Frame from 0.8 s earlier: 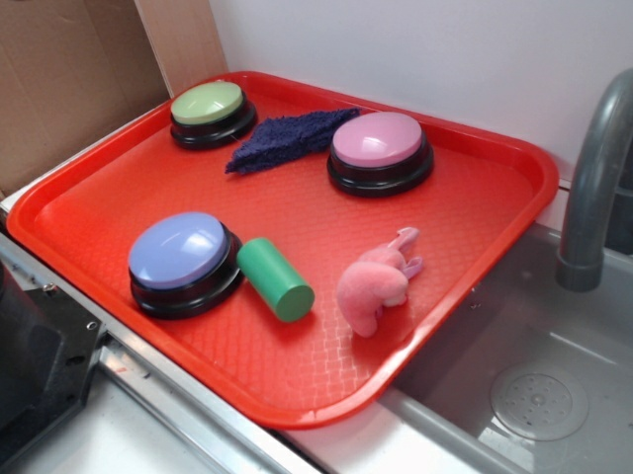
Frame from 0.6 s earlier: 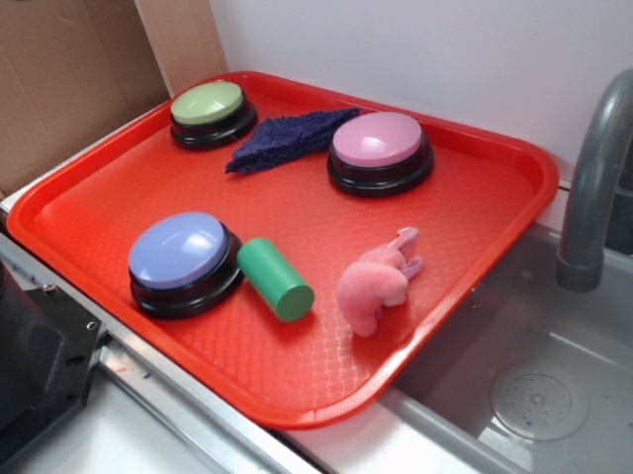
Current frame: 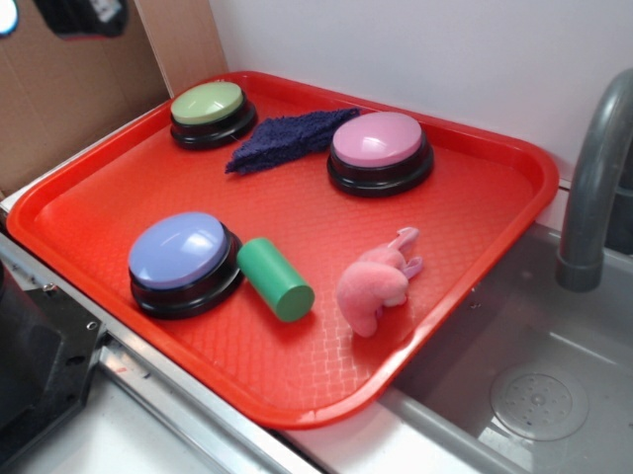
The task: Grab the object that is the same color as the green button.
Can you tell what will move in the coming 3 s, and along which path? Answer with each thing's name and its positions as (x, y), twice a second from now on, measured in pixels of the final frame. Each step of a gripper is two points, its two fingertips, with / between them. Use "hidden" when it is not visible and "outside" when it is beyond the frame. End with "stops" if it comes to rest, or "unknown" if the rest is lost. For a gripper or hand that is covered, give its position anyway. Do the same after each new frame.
green cylinder: (275, 279) (275, 279) (275, 279) (275, 279) (264, 253) (237, 188) (211, 122)
robot's right gripper: (11, 40)/(92, 39) (109, 147)/(207, 100) (218, 247)/(298, 196) (246, 299)/(319, 253) (260, 318)/(323, 278) (270, 308)/(325, 279) (207, 144)/(271, 137)

